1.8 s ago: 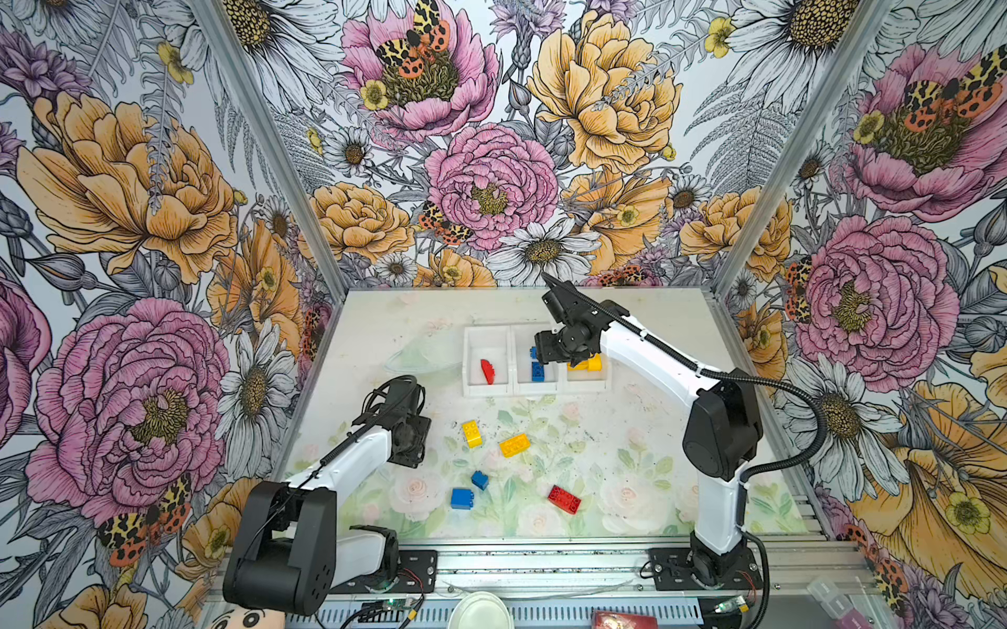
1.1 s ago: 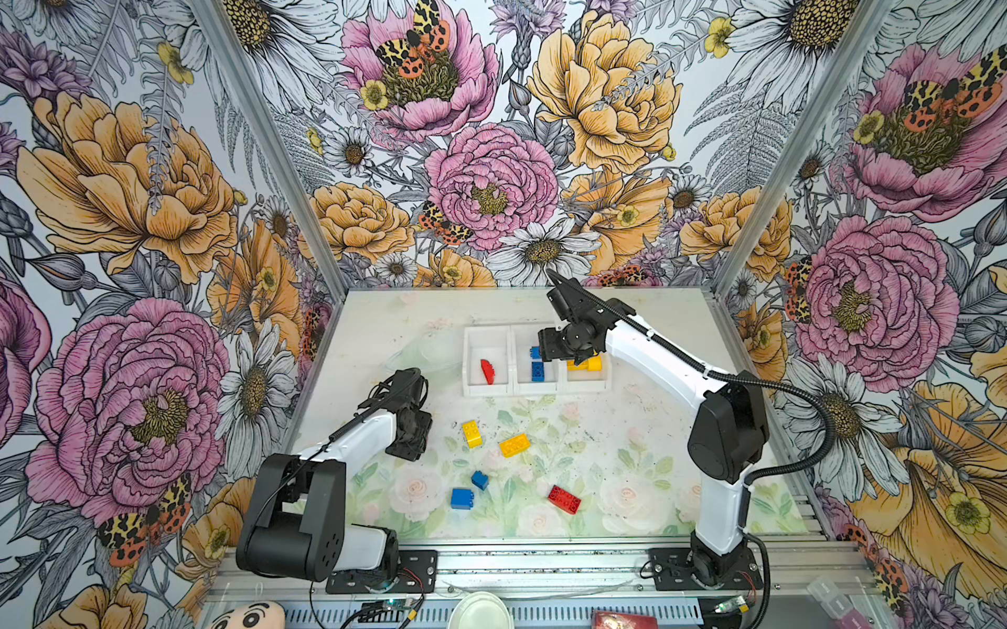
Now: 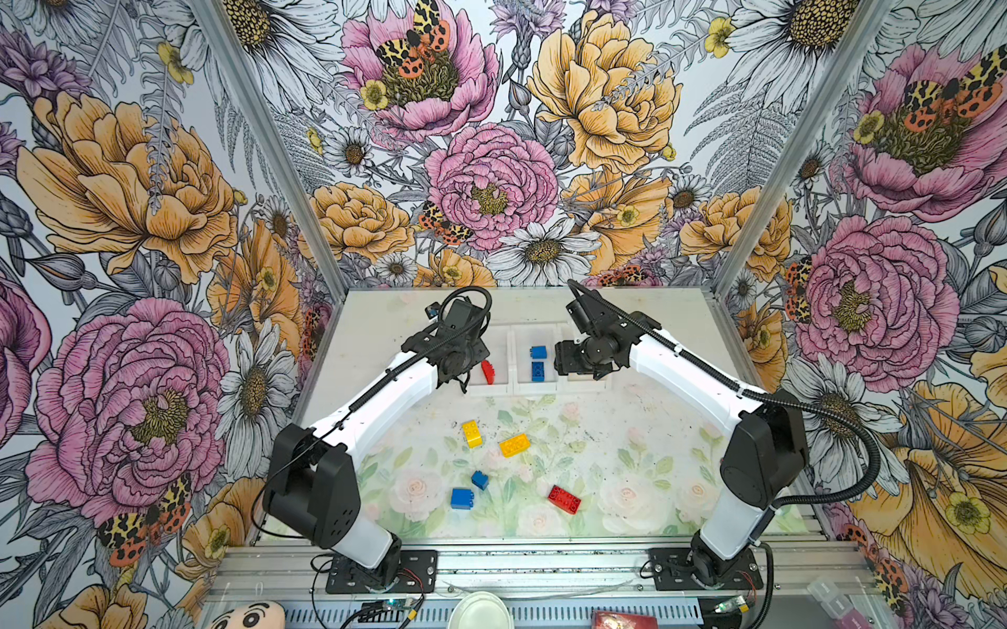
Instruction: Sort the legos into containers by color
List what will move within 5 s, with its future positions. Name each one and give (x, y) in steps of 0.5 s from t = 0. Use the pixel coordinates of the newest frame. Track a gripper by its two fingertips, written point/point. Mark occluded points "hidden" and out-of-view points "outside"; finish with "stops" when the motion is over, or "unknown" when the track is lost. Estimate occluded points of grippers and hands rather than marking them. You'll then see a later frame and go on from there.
left gripper: (464, 368)/(478, 373) (488, 360)/(502, 362) (486, 360)/(507, 359) (485, 361)/(510, 357) (483, 367)/(508, 361) (478, 376)/(501, 367) (470, 380)/(492, 371) (466, 382)/(488, 373) (464, 382)/(486, 373) (462, 384)/(485, 375) (460, 392)/(482, 382)
right gripper: (557, 348)/(559, 373) (562, 351)/(563, 377) (567, 366)/(568, 391) (571, 387)/(574, 412) (567, 426)/(575, 451) (560, 465)/(568, 487) (564, 482)/(557, 503) (566, 489)/(555, 508) (565, 489)/(555, 505) (561, 485)/(552, 501) (534, 430)/(529, 447)

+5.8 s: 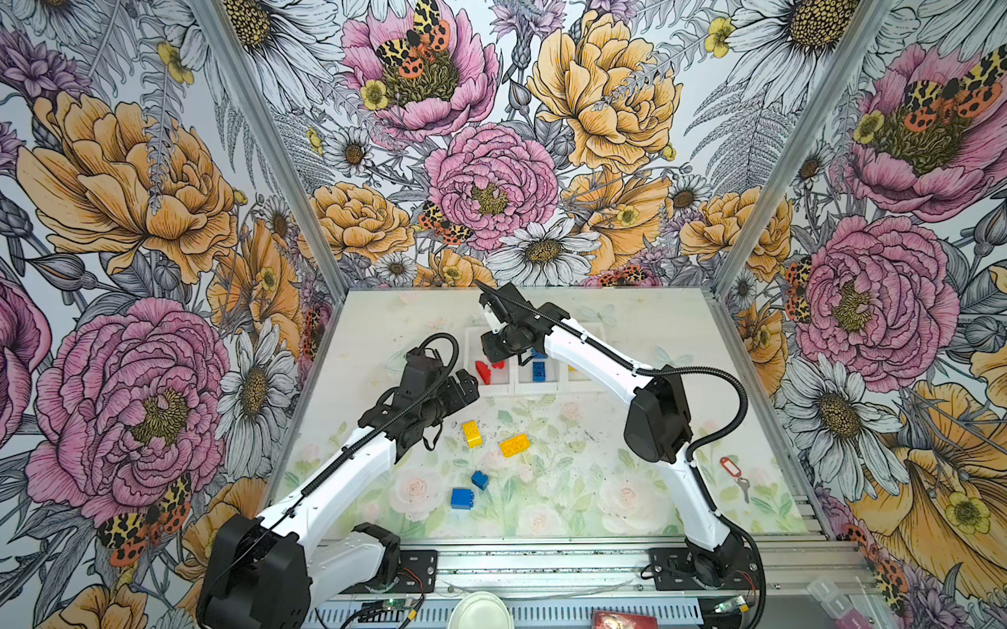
small yellow brick: (472, 432) (472, 432) (472, 432) (472, 432) (472, 432) (472, 433) (474, 434) (478, 432) hidden hidden (576, 360)
left gripper: (456, 404)/(478, 395) (456, 407)/(478, 397) (456, 414)/(480, 404) (457, 421)/(484, 412) (458, 428)/(488, 421) (460, 436)/(488, 430) (464, 435)/(483, 431) (478, 423)/(497, 418) (523, 376)/(542, 373) (561, 356)/(578, 354) (568, 357)/(585, 356)
right gripper: (489, 343)/(493, 360) (489, 350)/(491, 366) (484, 342)/(488, 363) (506, 351)/(512, 373) (535, 365)/(541, 387) (553, 371)/(559, 395) (556, 373)/(562, 396) (565, 377)/(568, 400) (586, 389)/(586, 412) (599, 392)/(597, 416) (601, 393)/(601, 417)

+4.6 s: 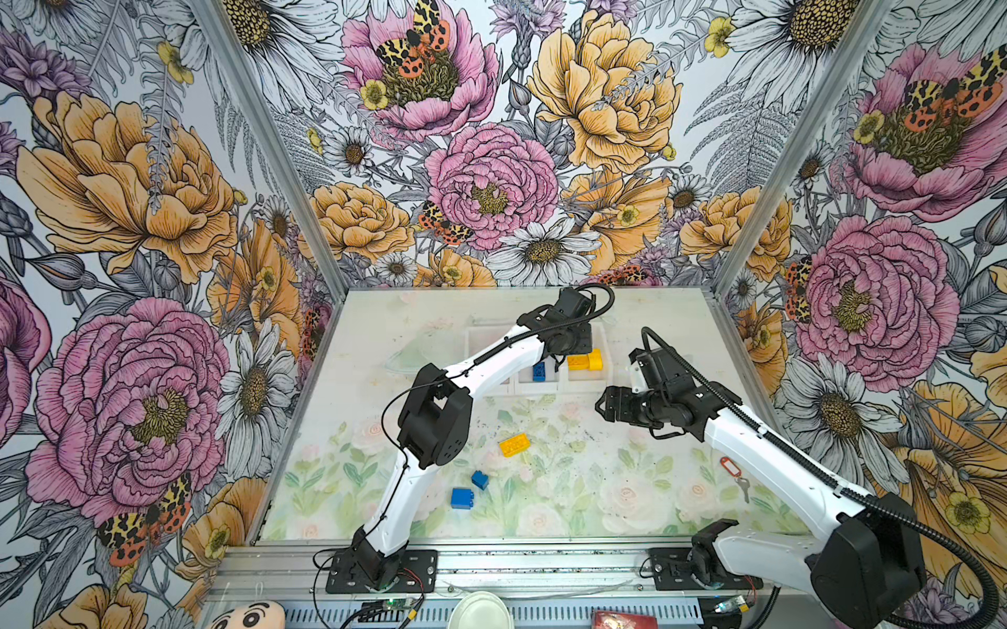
left gripper: (568, 352)/(585, 351) (568, 359)/(585, 357) (563, 362)/(591, 360) (547, 367)/(575, 365) (512, 383)/(537, 378) (469, 398)/(493, 390) (454, 404)/(476, 395) stops
right gripper: (601, 393)/(599, 417) (601, 393)/(601, 417) (601, 393)/(599, 417) (592, 396)/(592, 420) (561, 411)/(567, 433) (531, 430)/(546, 448) (516, 437)/(530, 453) stops

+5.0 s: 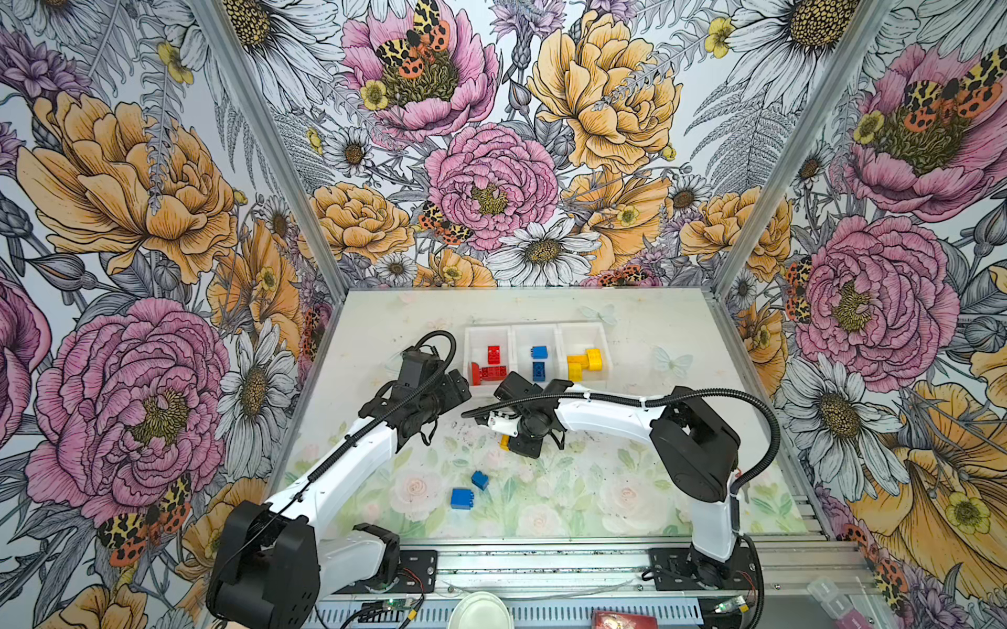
long yellow brick: (514, 442) (548, 402) (587, 360) (585, 355) (579, 355) stops
left gripper: (448, 406)/(470, 396) (455, 408)/(477, 399) (461, 412)/(483, 403) (464, 414)/(486, 404) (465, 415)/(487, 405) (466, 426)/(491, 418) (466, 463)/(494, 456) (456, 488)/(488, 484) (452, 496)/(484, 494) (450, 500)/(481, 498) (452, 500)/(474, 498)
right gripper: (511, 436)/(521, 451) (546, 400)/(557, 415) (584, 360)/(595, 374) (580, 349)/(593, 360) (574, 345)/(588, 358) (573, 340)/(585, 359) (574, 363)/(583, 383) (576, 389)/(583, 411) (574, 398)/(581, 420) stops

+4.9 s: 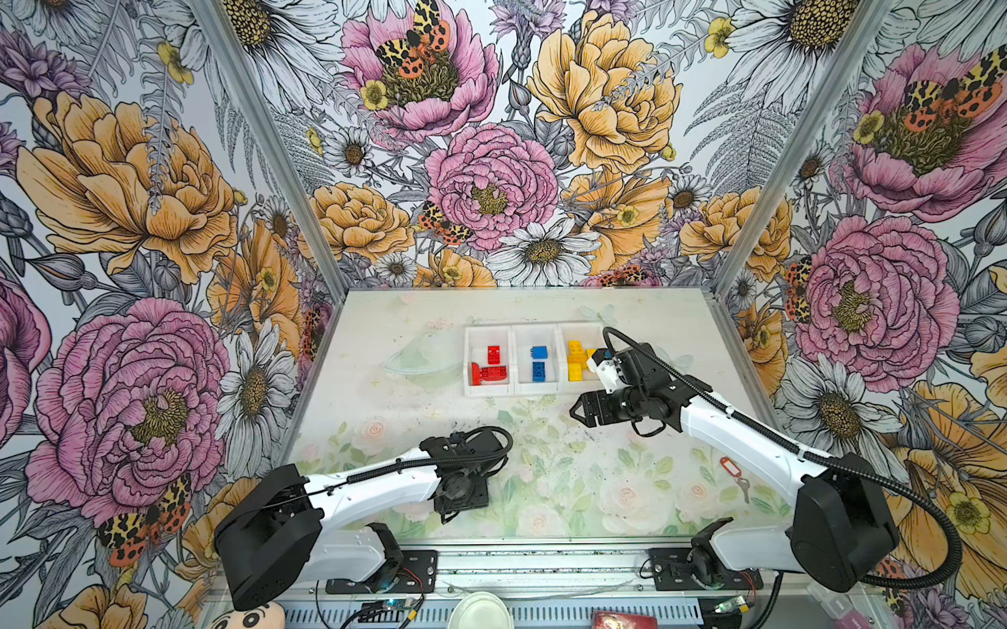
left gripper: (452, 500)/(474, 498) (452, 500)/(474, 498) (448, 496)/(470, 495) (454, 464)/(476, 463) (486, 416)/(507, 414) (519, 375)/(538, 375) (523, 357)/(542, 357) (524, 353)/(543, 353) (521, 352)/(549, 352) (521, 379)/(550, 378) (509, 418)/(537, 411)

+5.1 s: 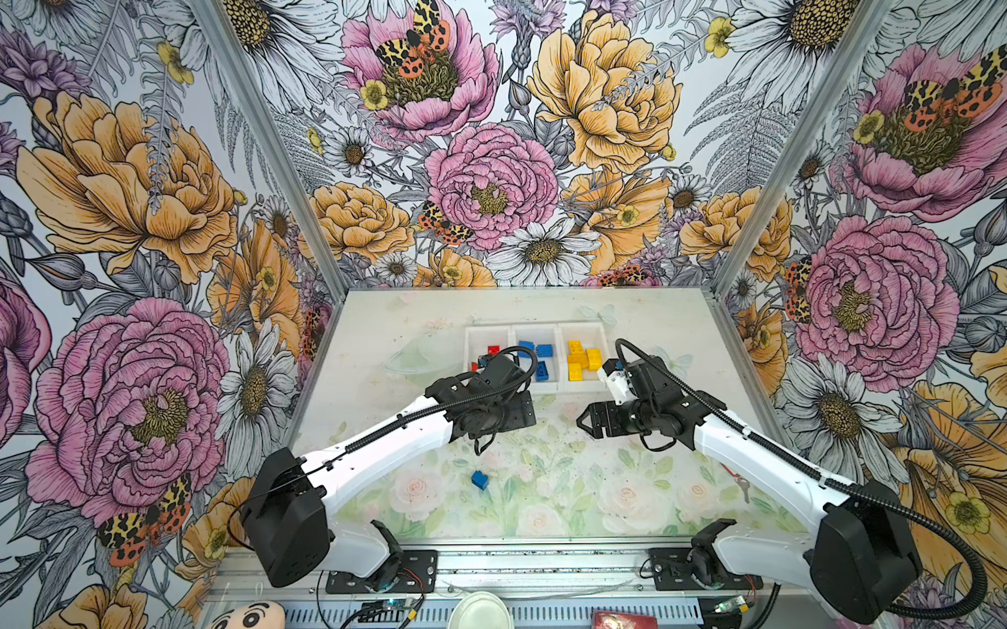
left gripper: (505, 426)/(533, 418) (489, 461)/(514, 447) (470, 487)/(497, 469) (470, 489)/(499, 470) (470, 488)/(494, 471) (472, 486)/(487, 473) (472, 480)/(488, 467) (491, 444)/(507, 433) (529, 381)/(544, 373) (530, 366)/(546, 362) (526, 365)/(544, 360)

